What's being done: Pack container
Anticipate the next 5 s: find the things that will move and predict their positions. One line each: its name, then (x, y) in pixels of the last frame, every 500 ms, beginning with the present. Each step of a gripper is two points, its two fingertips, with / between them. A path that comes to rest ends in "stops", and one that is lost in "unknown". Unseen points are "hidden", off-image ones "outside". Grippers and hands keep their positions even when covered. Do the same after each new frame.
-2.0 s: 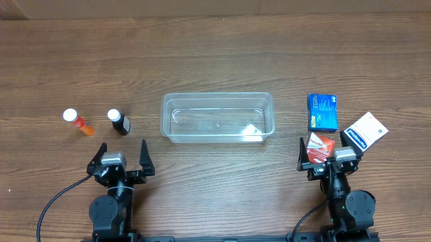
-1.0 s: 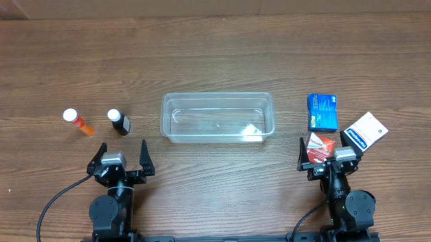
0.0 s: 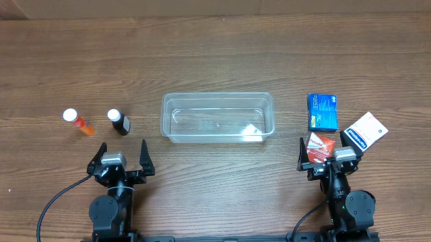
dark bottle with white cap: (119, 122) (119, 122) (119, 122) (119, 122) (119, 122) (119, 122) (119, 122) (125, 115) (156, 91) (172, 109) (172, 110)
robot's left gripper: (107, 144)/(143, 142) (107, 144)/(143, 142) (108, 144)/(144, 141) (99, 122)/(138, 116) (94, 115)/(135, 109) (95, 116)/(129, 107) (110, 120)/(126, 116) (115, 121)/(121, 119) (153, 90)/(161, 90) (169, 107)/(176, 107) (164, 109)/(181, 107)
robot's right gripper: (303, 140)/(340, 133) (302, 140)/(340, 133) (302, 138)/(337, 134) (300, 106)/(336, 105) (295, 115)/(330, 115) stops

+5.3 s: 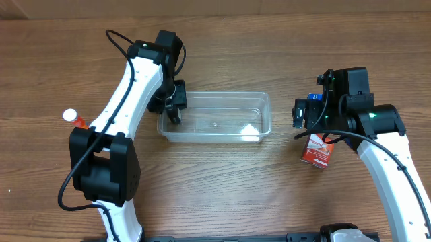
orange tube with white cap: (79, 122) (79, 122) (79, 122) (79, 122) (96, 105) (152, 110) (166, 117) (167, 120) stops
robot's left gripper: (163, 112)/(180, 109) (64, 105)/(96, 84) (53, 124)/(79, 104) (71, 124)/(82, 116) (83, 115)/(90, 111) (149, 102)/(157, 101) (162, 122)/(169, 122) (157, 118)/(173, 116) (155, 120)/(174, 118) (114, 91)/(155, 85) (99, 93)/(139, 83)
robot's right gripper: (295, 115)/(330, 116) (295, 115)/(330, 116) (295, 115)/(330, 116) (295, 115)/(330, 116) (295, 115)/(330, 116) (295, 115)/(330, 116) (295, 115)/(330, 116) (295, 115)/(330, 116) (295, 115)/(330, 116) (337, 79)/(376, 88) (312, 109)/(343, 113)

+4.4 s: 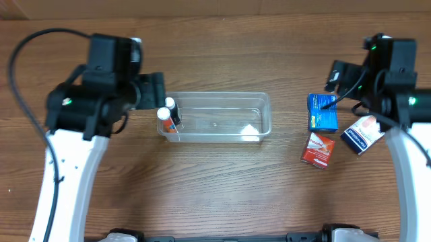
blue box: (323, 112) (323, 112) (323, 112) (314, 96) (297, 80) (258, 100) (249, 114) (247, 120) stops
robot's left gripper: (126, 90)/(162, 87) (99, 93)/(139, 83) (100, 93)/(140, 83) (100, 94)/(140, 84) stops
robot's right gripper: (334, 76)/(374, 84) (314, 107)/(345, 111) (308, 115)/(338, 119) (313, 115)/(335, 118) (282, 86)/(309, 85) (235, 111)/(259, 108) (235, 114)/(263, 112) (264, 80)/(301, 82) (378, 103)/(407, 127) (356, 124)/(383, 144) (355, 131)/(373, 145)

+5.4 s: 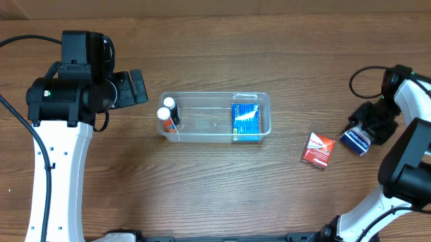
white and navy plaster box: (363, 133) (271, 77) (220, 100) (220, 107) (222, 112) (221, 117) (216, 120) stops
robot's right gripper: (353, 128)/(371, 142) (257, 82)/(282, 83) (212, 106)/(235, 104) (211, 113)/(233, 112) (213, 118)/(235, 117) (213, 121)/(236, 120) (208, 123)/(240, 120) (217, 121)/(250, 117) (317, 85)/(354, 100) (307, 134)/(339, 147) (304, 146)/(335, 157)

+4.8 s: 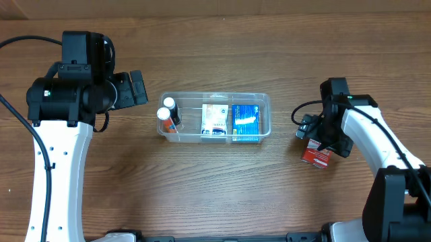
red Panadol box: (318, 151) (318, 151) (317, 150) (306, 95) (250, 94) (248, 105) (247, 115) (246, 120) stops
robot's left gripper: (101, 98)/(141, 88) (101, 98)/(141, 89) (101, 98)/(141, 88) (101, 98)/(141, 89) (101, 98)/(141, 89) (101, 98)/(141, 89) (101, 99)/(141, 89) (99, 86)/(140, 78) (97, 96)/(138, 90) (82, 134)/(127, 127) (88, 160)/(131, 153)
robot's right gripper: (305, 140)/(336, 152) (303, 148)/(333, 159) (307, 150)/(328, 158) (301, 98)/(323, 104) (240, 99)/(263, 98) (240, 118)/(262, 116) (236, 116)/(266, 114) (281, 50)/(318, 54) (301, 53)/(339, 60) (318, 103)/(356, 111) (318, 138)/(355, 146)

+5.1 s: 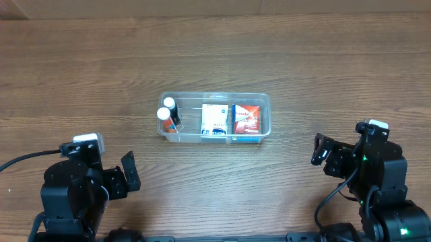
robot's left gripper: (88, 161)/(131, 154) (89, 162)/(132, 155) (89, 162)/(132, 155) (89, 162)/(132, 155) (89, 162)/(132, 155) (89, 162)/(132, 155) (89, 162)/(132, 155) (91, 169)/(133, 162) (107, 158)/(144, 154) (108, 143)/(145, 141) (111, 144)/(147, 142)
robot's right gripper: (318, 139)/(355, 146) (318, 139)/(355, 146) (316, 146)/(354, 148) (304, 143)/(341, 135) (297, 142)/(334, 132) stops

